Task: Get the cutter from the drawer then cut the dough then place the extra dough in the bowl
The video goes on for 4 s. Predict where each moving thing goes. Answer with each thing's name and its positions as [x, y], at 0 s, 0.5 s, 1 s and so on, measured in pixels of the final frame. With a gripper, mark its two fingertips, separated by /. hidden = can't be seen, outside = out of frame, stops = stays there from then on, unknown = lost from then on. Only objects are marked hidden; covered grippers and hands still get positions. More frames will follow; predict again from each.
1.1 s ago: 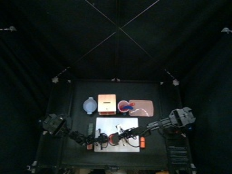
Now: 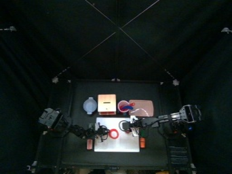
red dough ring: [113, 134] [113, 134] [113, 134] [113, 134] [107, 124] [100, 113] [93, 102] [90, 105] [90, 105]
robot's left gripper: [109, 127]/[110, 132] [110, 125]/[111, 131] [112, 124]/[113, 132] [112, 126]/[112, 133] [112, 128]/[112, 133] [107, 119]/[107, 125] [89, 99]/[91, 104] [87, 100]/[91, 106] [92, 104]/[94, 111]
robot's right gripper: [127, 131]/[126, 126] [126, 132]/[125, 124] [125, 134]/[123, 126] [125, 134]/[123, 127] [125, 134]/[123, 127] [125, 134]/[123, 127] [125, 134]/[123, 126] [124, 133]/[123, 125] [121, 131]/[120, 123]

